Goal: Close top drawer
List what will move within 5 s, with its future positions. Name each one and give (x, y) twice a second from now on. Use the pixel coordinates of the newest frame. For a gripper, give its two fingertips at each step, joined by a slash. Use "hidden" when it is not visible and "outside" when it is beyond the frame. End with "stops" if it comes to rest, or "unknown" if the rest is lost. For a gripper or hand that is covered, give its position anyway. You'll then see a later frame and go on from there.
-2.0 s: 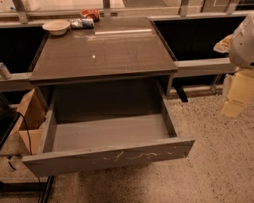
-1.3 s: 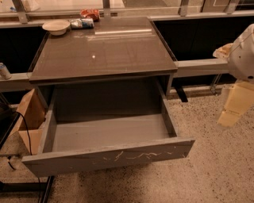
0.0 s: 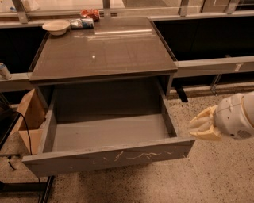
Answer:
yellow-fingered robot gripper: (188, 126)/(189, 133) (187, 125)/(188, 132) (180, 134)/(181, 141) (173, 147)/(174, 153) (167, 155)/(169, 160) (162, 159)/(164, 166) (158, 160)/(159, 166) (151, 157)/(152, 162) (146, 154)/(146, 159) (141, 151)/(141, 156) (135, 149)/(135, 154)

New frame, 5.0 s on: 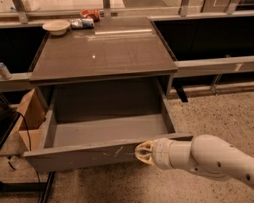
gray wooden drawer: (110, 122) (109, 118) (109, 113) (109, 107) (108, 103) (108, 100) (108, 98) (108, 93) (107, 88) (107, 84) (107, 84)
yellow-fingered robot gripper: (135, 149)/(135, 154) (131, 146)/(131, 151) (129, 141)/(129, 146) (129, 135)/(129, 139) (131, 130)/(131, 134) (130, 125)/(130, 129) (129, 121)/(129, 125) (127, 115)/(128, 119) (123, 109)/(124, 113) (120, 105)/(121, 109) (120, 106)/(121, 110)

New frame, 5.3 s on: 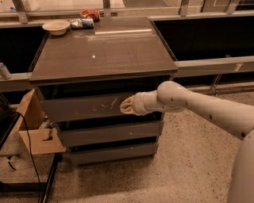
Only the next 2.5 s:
yellow-fingered robot gripper: (120, 106)/(121, 110) (121, 111)/(122, 115) (123, 115)/(123, 119) (122, 115)/(123, 120) (122, 115)/(123, 121) (125, 100)/(129, 134)

